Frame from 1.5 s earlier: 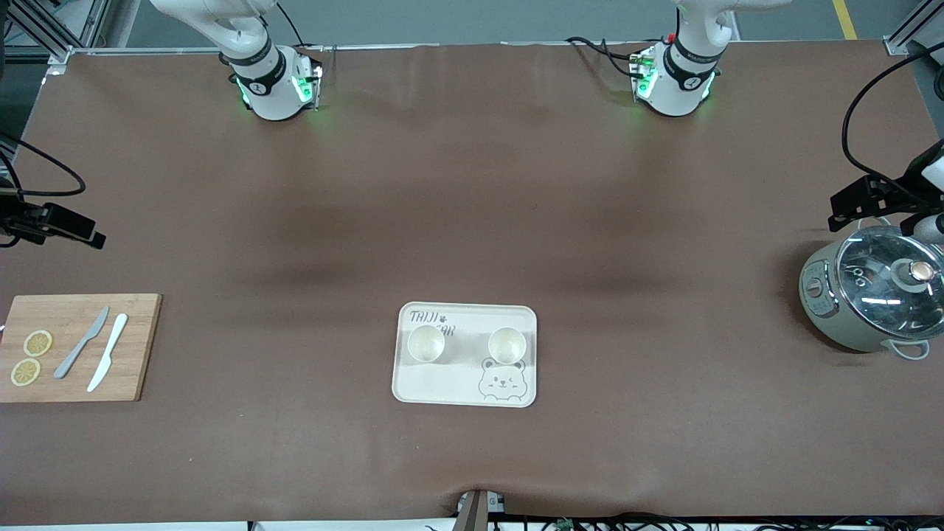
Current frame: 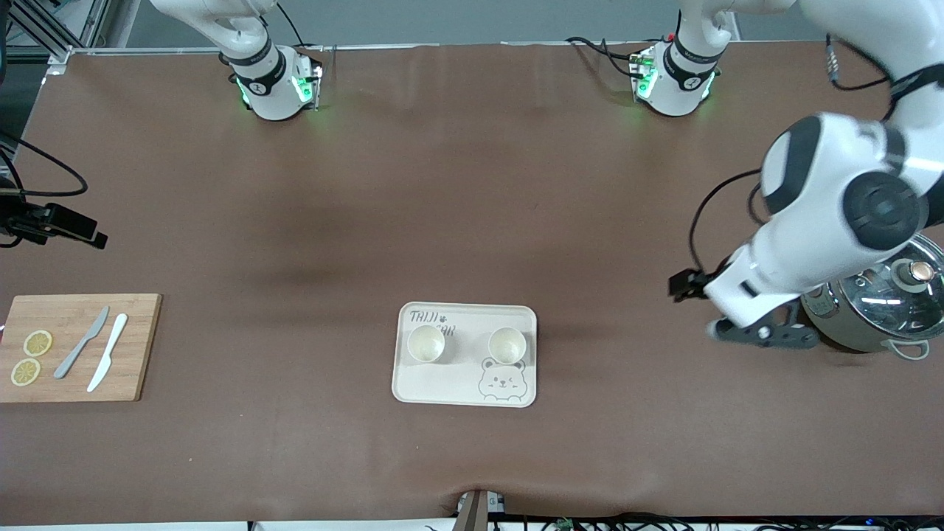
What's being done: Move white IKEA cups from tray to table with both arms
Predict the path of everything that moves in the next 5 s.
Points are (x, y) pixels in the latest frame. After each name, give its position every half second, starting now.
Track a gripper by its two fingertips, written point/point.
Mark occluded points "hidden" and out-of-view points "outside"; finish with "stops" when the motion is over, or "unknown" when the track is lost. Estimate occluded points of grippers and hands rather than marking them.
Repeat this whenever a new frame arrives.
white cup: (507, 345) (507, 345) (507, 345) (507, 345) (507, 345) (507, 345) (507, 345) (507, 345) (509, 344) (510, 341) (529, 344)
robot's left gripper: (678, 297)/(732, 303) (574, 337)/(619, 340) (533, 341)/(576, 341) (527, 348)/(570, 347) (514, 345)/(557, 343) (511, 345)/(553, 342) (511, 349)/(552, 346) (513, 352)/(536, 348) (521, 352)/(522, 352) (520, 347)/(521, 347) (536, 333)/(537, 333)

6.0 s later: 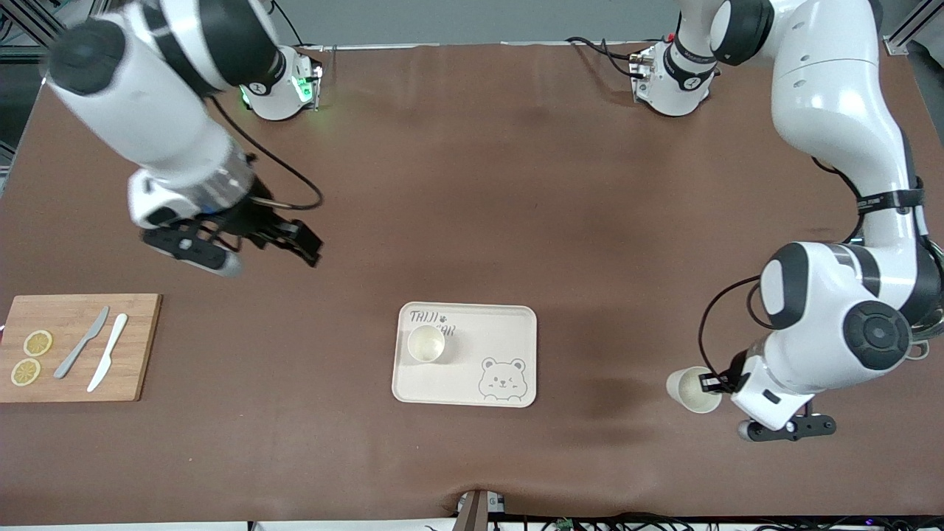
white cup: (693, 389) (718, 370) (737, 363) (731, 373) (710, 378) (718, 332) (701, 321) (685, 313) stops
robot's left gripper: (710, 389)/(712, 389) (738, 369)/(740, 369) (762, 364)/(764, 364) (751, 375)/(753, 375) (727, 380)/(728, 380) (737, 333)/(738, 333) (714, 324)/(715, 324) (703, 315)/(704, 315) (697, 315)/(698, 315) (696, 318)/(697, 318) (685, 318)/(708, 316)
robot's right gripper: (266, 245)/(313, 261) (355, 284)/(398, 304) (380, 320)/(420, 339) (373, 336)/(414, 350) (380, 329)/(421, 337) (380, 330)/(421, 337) (384, 331)/(423, 338) (387, 336)/(426, 343) (388, 337)/(427, 343) (402, 340)/(419, 343) (411, 342)/(412, 342)

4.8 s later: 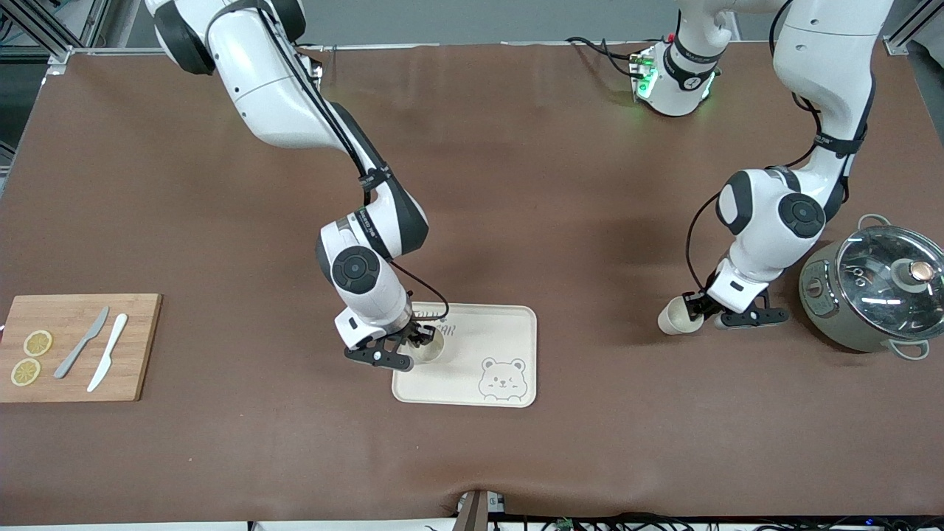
white cup: (426, 344) (426, 344) (426, 343) (411, 327) (330, 307) (272, 302) (214, 297) (198, 297) (209, 301) (215, 308) (221, 318)
robot's left gripper: (691, 318)/(701, 317) (680, 316)/(716, 313) (681, 316)/(720, 313) (717, 283)/(763, 281) (749, 265)/(802, 264) (782, 260)/(837, 258) (797, 249)/(856, 247) (793, 239)/(854, 239) (803, 231)/(864, 231) stops
robot's right gripper: (405, 340)/(417, 343) (411, 342)/(412, 342) (412, 342)/(413, 343) (397, 325)/(398, 325) (311, 308)/(313, 308) (232, 308)/(233, 308) (184, 303)/(185, 303) (177, 304)/(178, 304) (187, 306)/(188, 306) (196, 313)/(197, 313) (204, 321)/(205, 321)

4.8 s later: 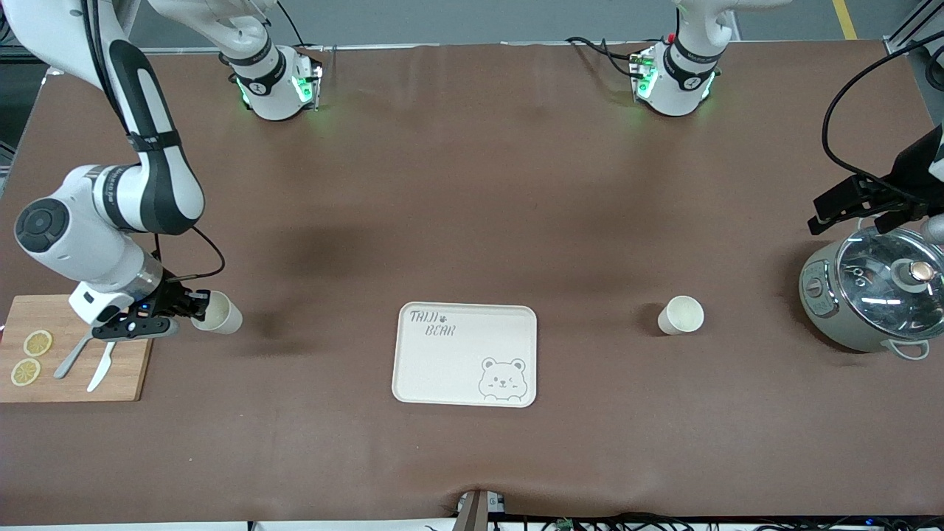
white cup: (217, 313) (225, 323) (231, 329) stops
robot's left gripper: (813, 230)/(874, 229) (807, 230)/(868, 229) (796, 229)/(858, 229) (798, 230)/(864, 232) (782, 231)/(846, 235) (778, 228)/(842, 233) stops
robot's right gripper: (200, 317)/(201, 317) (207, 326)/(208, 326) (215, 332)/(216, 332) (217, 334)/(218, 334) (208, 334)/(229, 333) (194, 332)/(234, 330) (171, 321)/(215, 318) (119, 307)/(170, 303) (80, 285)/(134, 281) (33, 241)/(92, 237) (25, 233)/(85, 229)

